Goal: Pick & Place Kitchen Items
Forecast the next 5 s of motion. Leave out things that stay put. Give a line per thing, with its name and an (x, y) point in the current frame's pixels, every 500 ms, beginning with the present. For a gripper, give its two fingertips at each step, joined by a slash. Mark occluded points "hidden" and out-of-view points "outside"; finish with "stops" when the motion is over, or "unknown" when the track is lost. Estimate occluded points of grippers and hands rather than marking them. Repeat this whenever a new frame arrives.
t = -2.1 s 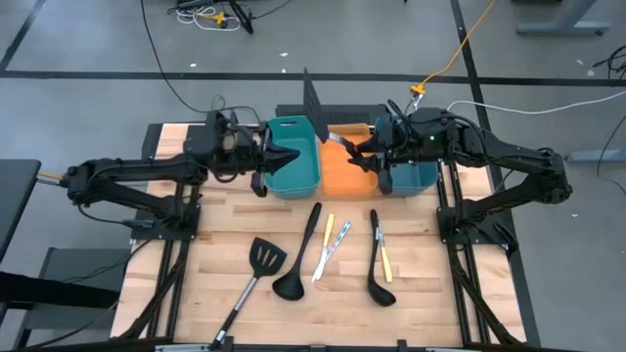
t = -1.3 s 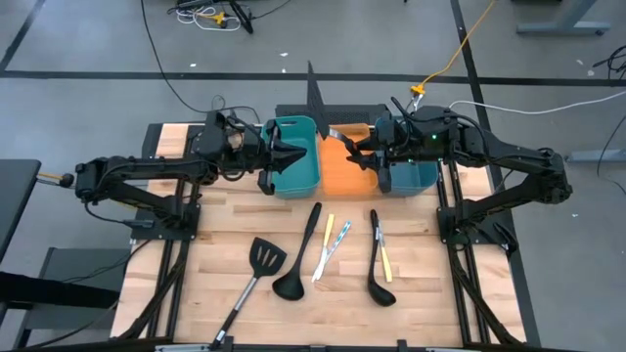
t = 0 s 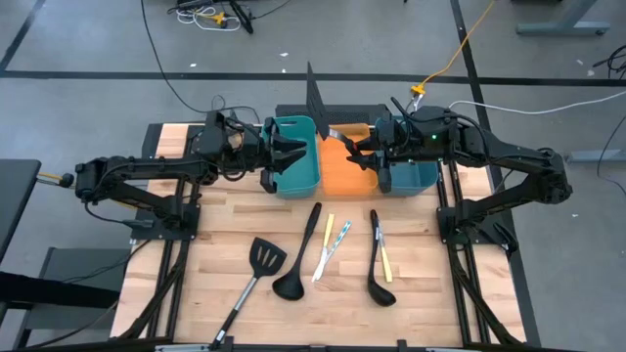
robot's left gripper: (307, 144)/(307, 152) (304, 135)/(304, 153) (309, 126)/(310, 148) (343, 132)/(342, 155) (348, 134)/(347, 156) (348, 134)/(347, 156) (348, 137)/(347, 154) (348, 141)/(347, 152) stops
robot's right gripper: (348, 158)/(349, 149) (348, 157)/(349, 148) (348, 156)/(348, 147) (347, 156)/(348, 147) (346, 153)/(347, 144) (336, 155)/(337, 146) stops

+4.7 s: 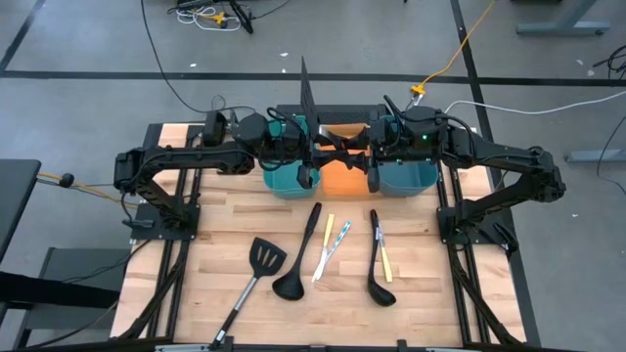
black slotted spatula with metal neck: (318, 118) (318, 118) (318, 117) (319, 116) (319, 116) (319, 116) (318, 116) (317, 116) (318, 116) (318, 115) (315, 105)
robot's left gripper: (348, 144)/(347, 154) (348, 143)/(347, 153) (348, 136)/(347, 151) (348, 140)/(347, 149) (348, 140)/(347, 150) (348, 140)/(347, 150) (348, 140)/(347, 150) (348, 140)/(347, 150) (347, 141)/(347, 150) (346, 140)/(346, 149) (329, 125)/(330, 134)
robot's right gripper: (336, 155)/(336, 146) (336, 155)/(336, 146) (336, 155)/(336, 146) (336, 155)/(336, 146) (336, 155)/(336, 146) (336, 155)/(336, 146) (336, 155)/(336, 146) (336, 157)/(337, 144) (344, 157)/(345, 141) (361, 154)/(362, 139) (364, 152)/(366, 136)

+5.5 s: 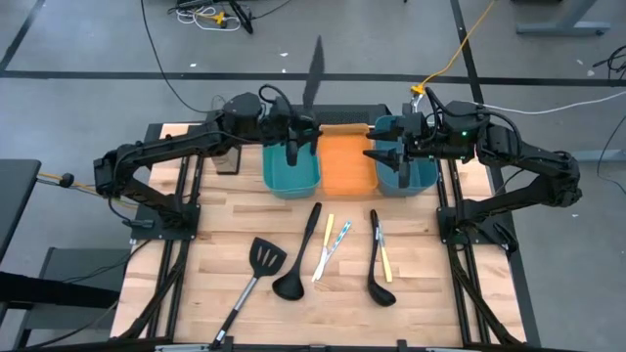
black slotted spatula with metal neck: (312, 96) (309, 100) (305, 109) (304, 111) (298, 132) (288, 147) (282, 165) (294, 173) (297, 184) (297, 191) (297, 193)
robot's left gripper: (320, 126)/(322, 134) (309, 128)/(312, 134) (300, 141)/(303, 147) (301, 144)/(304, 147) (296, 160)/(299, 162) (287, 170)/(290, 169) (280, 184)/(283, 182) (279, 184)/(283, 182) (280, 182)/(283, 180) (288, 161)/(290, 159) (285, 141)/(284, 140)

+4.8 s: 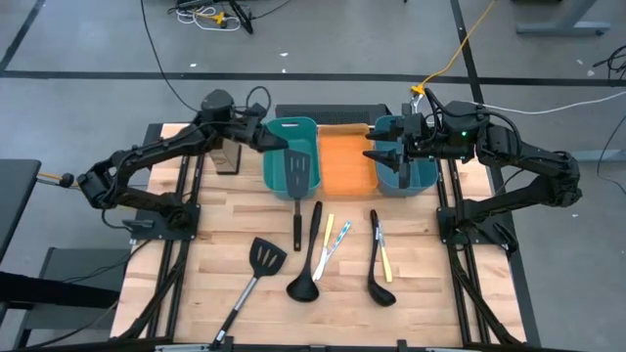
robot's left gripper: (288, 146)/(288, 144) (285, 137)/(283, 137) (287, 133)/(283, 135) (287, 119)/(286, 126) (277, 108)/(282, 118) (285, 130)/(290, 141) (292, 172)/(295, 183) (293, 215)/(296, 226) (293, 227)/(296, 239) (286, 228)/(294, 242) (291, 228)/(306, 238)
robot's right gripper: (364, 153)/(365, 137) (364, 153)/(365, 137) (371, 147)/(372, 132) (375, 139)/(376, 131) (376, 132)/(377, 127) (371, 145)/(371, 143) (376, 147)/(376, 145) stops

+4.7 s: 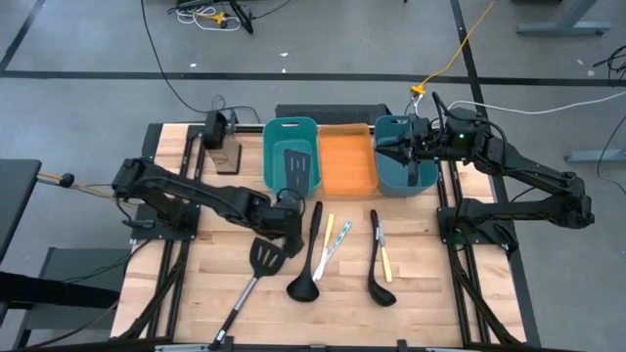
robot's left gripper: (286, 229)/(298, 242) (289, 228)/(305, 238) (285, 225)/(301, 233) (283, 224)/(300, 231) (284, 226)/(301, 233) (284, 224)/(301, 230) (285, 220)/(302, 225) (285, 218)/(302, 223) (285, 217)/(302, 222) (286, 218)/(304, 222) (291, 222)/(309, 225)

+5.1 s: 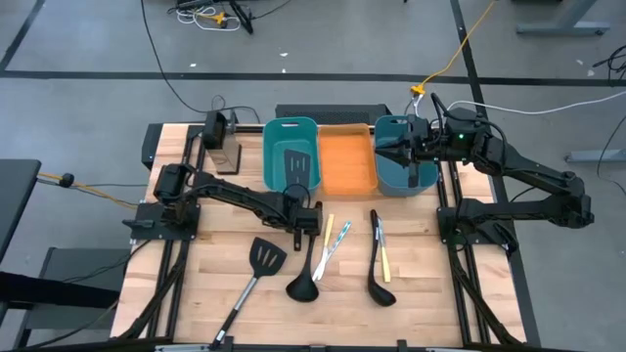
black slotted spatula with metal neck: (297, 193) (297, 193) (299, 193) (299, 194) (303, 192) (309, 189) (311, 185) (308, 173) (304, 157) (296, 150) (285, 154)
robot's left gripper: (290, 222)/(307, 225) (294, 223)/(305, 225) (296, 223)/(304, 225) (296, 223)/(304, 225) (299, 224)/(307, 225) (300, 217)/(307, 219) (299, 211)/(306, 213) (300, 204)/(305, 205) (298, 185)/(303, 185) (285, 172)/(290, 173) (273, 172)/(278, 173)

